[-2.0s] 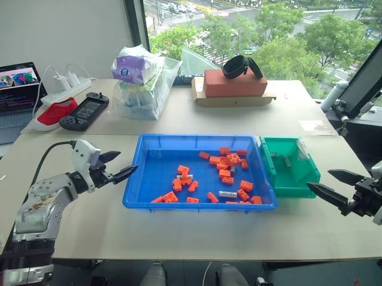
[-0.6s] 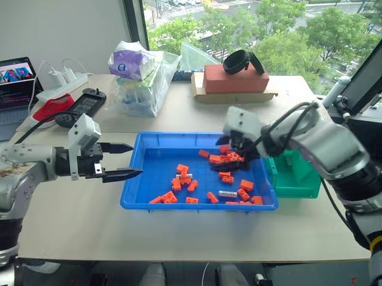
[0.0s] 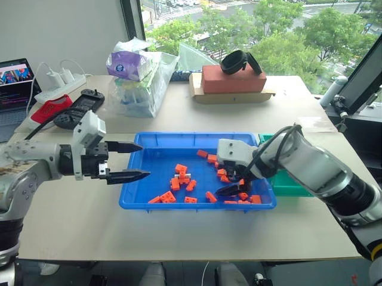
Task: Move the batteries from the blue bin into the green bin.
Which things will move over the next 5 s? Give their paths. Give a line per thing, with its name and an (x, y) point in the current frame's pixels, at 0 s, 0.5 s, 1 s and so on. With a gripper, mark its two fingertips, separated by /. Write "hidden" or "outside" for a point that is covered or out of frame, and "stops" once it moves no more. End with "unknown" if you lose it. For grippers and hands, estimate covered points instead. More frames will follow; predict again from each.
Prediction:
white AA battery: (227, 194) (227, 194) (226, 194) (226, 164) (295, 137) hidden hidden hidden hidden hidden hidden
large orange toy brick: hidden hidden hidden (232, 157) (232, 157) (232, 157) (232, 157) (232, 157) (230, 157) (219, 136) (197, 153)
small orange toy brick: (202, 154) (202, 154) (202, 154) (202, 154) (202, 154) (202, 154) (202, 154) (202, 154) (202, 154) (186, 151) (186, 151)
small orange toy brick: (213, 159) (213, 159) (213, 159) (213, 159) (213, 159) (213, 159) (213, 159) (213, 159) (213, 159) (184, 163) (184, 163)
small orange toy brick: hidden (224, 159) (224, 159) (224, 159) (224, 159) (224, 159) (224, 159) (224, 159) (223, 159) (205, 151) hidden
small orange toy brick: (220, 165) (220, 165) (220, 165) (220, 165) (220, 165) (220, 165) (220, 165) (220, 165) (220, 165) (206, 164) (206, 164)
left gripper: (143, 148)/(150, 173) (148, 150)/(155, 175) (150, 149)/(157, 174) (161, 143)/(167, 169) (179, 130)/(183, 155) (174, 135)/(178, 161) (170, 140)/(173, 167) (165, 140)/(170, 167) (162, 138)/(168, 164) (157, 135)/(164, 162) (145, 136)/(155, 163)
right gripper: (217, 169)/(215, 193) (221, 182)/(218, 196) (225, 189)/(223, 197) (229, 160)/(226, 167) (295, 135)/(291, 140) (275, 135)/(266, 146) (254, 134)/(240, 152) (237, 146)/(223, 159) (232, 152)/(219, 165) (223, 133)/(210, 145) (198, 146)/(188, 158)

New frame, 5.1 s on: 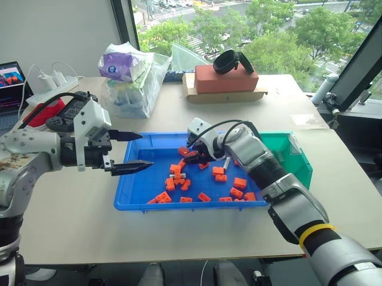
white AA battery: (228, 163) (228, 163) (228, 163) (228, 163) (227, 155) (251, 135) (279, 148) (275, 163) (275, 166) hidden hidden
left gripper: (143, 136)/(153, 163) (153, 133)/(163, 160) (162, 137)/(169, 163) (160, 140)/(167, 167) (161, 138)/(168, 165) (166, 134)/(174, 160) (173, 130)/(180, 156) (166, 132)/(174, 157) (138, 139)/(146, 164) (119, 144)/(129, 169) (127, 148)/(136, 175)
right gripper: (193, 148)/(183, 160) (228, 136)/(216, 155) (229, 152)/(228, 176) (225, 155)/(225, 169) (227, 151)/(224, 158) (251, 132)/(247, 138) (279, 142)/(273, 147) (260, 152)/(253, 161) (217, 152)/(210, 170) (186, 154)/(179, 177) (178, 160)/(172, 181)

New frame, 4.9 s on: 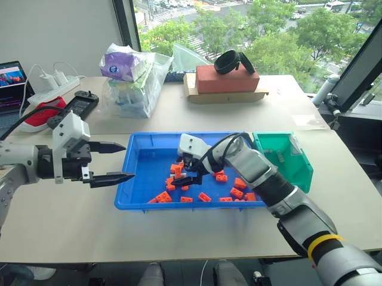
white AA battery: (181, 176) (179, 176) (178, 176) (178, 176) (178, 176) (177, 173) (191, 163) (275, 143) (286, 153) (283, 166) (283, 166)
small orange toy brick: (181, 174) (185, 167) (218, 162) hidden hidden hidden hidden (226, 161) stops
left gripper: (127, 148)/(135, 175) (129, 148)/(138, 175) (136, 145)/(144, 173) (136, 144)/(144, 172) (133, 142)/(141, 170) (133, 138)/(143, 165) (141, 134)/(151, 161) (174, 127)/(180, 153) (192, 120)/(198, 147) (188, 120)/(195, 147) (130, 107)/(149, 125)
right gripper: (177, 160)/(171, 183) (184, 159)/(179, 172) (217, 151)/(209, 167) (208, 155)/(200, 170) (184, 164)/(179, 175) (181, 169)/(177, 176) (195, 160)/(191, 167) (279, 142)/(274, 148) (290, 152)/(285, 156) (297, 123)/(277, 145) (340, 121)/(320, 136)

